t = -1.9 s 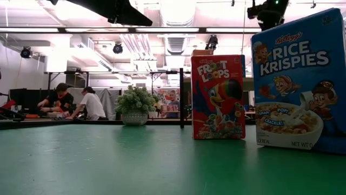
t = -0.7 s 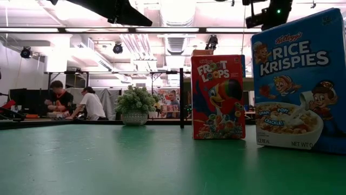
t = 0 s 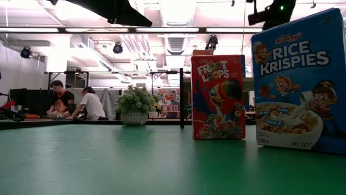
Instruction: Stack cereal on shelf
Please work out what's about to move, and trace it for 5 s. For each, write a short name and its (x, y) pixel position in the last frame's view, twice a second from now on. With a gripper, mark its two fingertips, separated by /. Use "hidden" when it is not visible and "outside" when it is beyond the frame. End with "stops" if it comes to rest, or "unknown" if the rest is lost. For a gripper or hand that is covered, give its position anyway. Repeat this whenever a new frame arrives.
robot's right gripper: (267, 55)/(267, 55) (260, 55)/(260, 55) (262, 60)/(262, 60) (255, 41)/(255, 41) (251, 44)/(251, 44) (251, 54)/(251, 54) (255, 54)/(255, 54) (256, 54)/(256, 54) (257, 53)/(257, 53) (254, 51)/(254, 51) (277, 50)/(277, 50)

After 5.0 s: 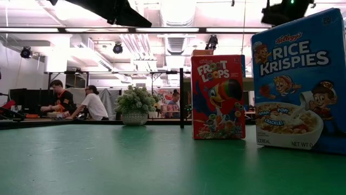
robot's left gripper: (150, 25)/(150, 25) (150, 25)/(150, 25) (150, 25)/(150, 25) (150, 25)/(150, 25) (150, 25)/(150, 25) (151, 24)/(151, 20) (162, 29)/(160, 21) (163, 24)/(158, 14) (163, 28)/(158, 18) stops
robot's right gripper: (277, 50)/(277, 50) (275, 63)/(275, 63) (269, 63)/(269, 63) (274, 65)/(274, 65) (271, 63)/(271, 63) (249, 54)/(249, 54) (234, 41)/(234, 41) (241, 20)/(241, 20) (233, 30)/(233, 30) (228, 43)/(228, 43) (224, 47)/(221, 51)

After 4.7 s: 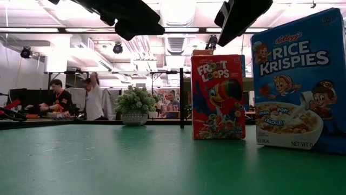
red Froot Loops cereal box: (218, 97) (218, 97) (218, 97) (217, 96) (220, 76) (241, 35) (261, 25) hidden hidden hidden hidden
robot's left gripper: (162, 29)/(157, 19) (162, 30)/(156, 20) (162, 30)/(156, 19) (162, 30)/(156, 19) (162, 30)/(156, 19) (165, 23)/(160, 13) (169, 15)/(165, 5) (171, 17)/(167, 7) stops
robot's right gripper: (224, 45)/(224, 45) (221, 44)/(217, 53) (225, 68)/(218, 74) (221, 70)/(218, 73) (223, 54)/(219, 58) (246, 11)/(242, 18) (264, 14)/(263, 18) (272, 34)/(270, 35) (270, 39)/(269, 39) (265, 44)/(265, 44) (266, 42)/(266, 43)

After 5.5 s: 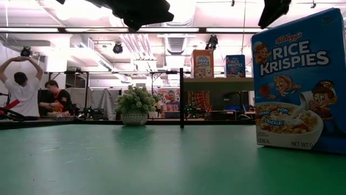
robot's left gripper: (172, 16)/(168, 7) (175, 14)/(172, 8) (176, 22)/(175, 21) (176, 31)/(175, 31) (175, 34)/(173, 34) (176, 32)/(174, 34) (174, 33)/(173, 36) (173, 31)/(171, 34) stops
robot's right gripper: (259, 26)/(261, 29) (247, 23)/(248, 26) (239, 34)/(239, 34) (240, 41)/(240, 41) (249, 45)/(249, 45) (253, 45)/(253, 45) (247, 32)/(247, 32) (257, 32)/(257, 32) (261, 37)/(261, 37) (259, 38)/(259, 38) (264, 45)/(264, 45)

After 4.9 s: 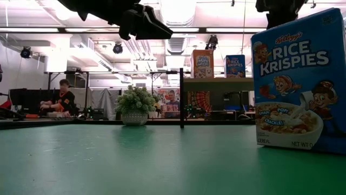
robot's right gripper: (263, 45)/(263, 45) (268, 47)/(268, 47) (276, 46)/(276, 46) (277, 41)/(277, 41) (247, 33)/(247, 33) (237, 40)/(237, 40) (244, 39)/(244, 39) (248, 40)/(248, 40) (249, 42)/(249, 42) (252, 45)/(252, 45) (255, 46)/(255, 46)

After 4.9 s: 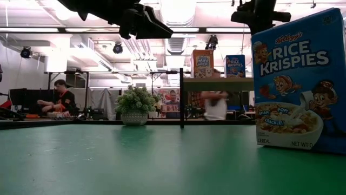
robot's left gripper: (172, 33)/(170, 35) (172, 33)/(170, 35) (172, 33)/(170, 36) (172, 33)/(170, 36) (172, 33)/(170, 36) (172, 33)/(170, 36) (172, 33)/(170, 35) (172, 26)/(169, 25) outside outside outside
robot's right gripper: (255, 46)/(255, 46) (256, 45)/(256, 45) (258, 46)/(258, 46) (259, 46)/(259, 46) (260, 47)/(260, 47) (255, 40)/(255, 40) (225, 30)/(225, 30) outside outside outside (321, 2)/(302, 25)

